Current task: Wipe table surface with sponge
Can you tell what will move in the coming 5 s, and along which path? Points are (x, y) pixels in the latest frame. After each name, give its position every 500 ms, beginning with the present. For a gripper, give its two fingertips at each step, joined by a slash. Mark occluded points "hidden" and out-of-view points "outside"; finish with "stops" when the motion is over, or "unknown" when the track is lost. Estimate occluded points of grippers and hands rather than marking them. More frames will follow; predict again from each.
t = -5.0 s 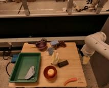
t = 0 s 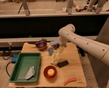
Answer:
robot's right gripper: (61, 53)/(58, 42) (59, 51)/(56, 41) (58, 51)/(54, 41) (58, 51)/(54, 41) (58, 52)/(55, 42) (58, 51)/(56, 43) (59, 51)/(57, 43) (59, 51)/(57, 42) (59, 51)/(57, 42) stops

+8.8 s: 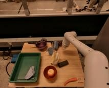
blue sponge: (56, 45) (56, 45) (56, 45) (56, 45) (56, 45) (56, 45) (56, 45) (56, 45) (57, 47) (58, 48) (59, 50)
robot's right gripper: (62, 50)/(62, 49) (62, 52)/(60, 45) (62, 51)/(59, 42) (62, 50)/(58, 42) (61, 49)/(56, 41) (60, 48)/(55, 40) (59, 48)/(55, 41) (58, 46)/(56, 43) (59, 45)/(58, 43) (60, 46)/(59, 45) (61, 47)/(60, 47)

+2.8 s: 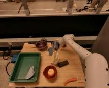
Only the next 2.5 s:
blue sponge: (56, 45) (56, 45) (57, 46) (58, 48) (59, 49) (60, 50)
robot's right gripper: (59, 48)/(55, 40) (58, 47)/(56, 42) (58, 45)/(58, 44) (59, 46)/(59, 45) (61, 47)/(61, 46) (62, 48)/(61, 47)

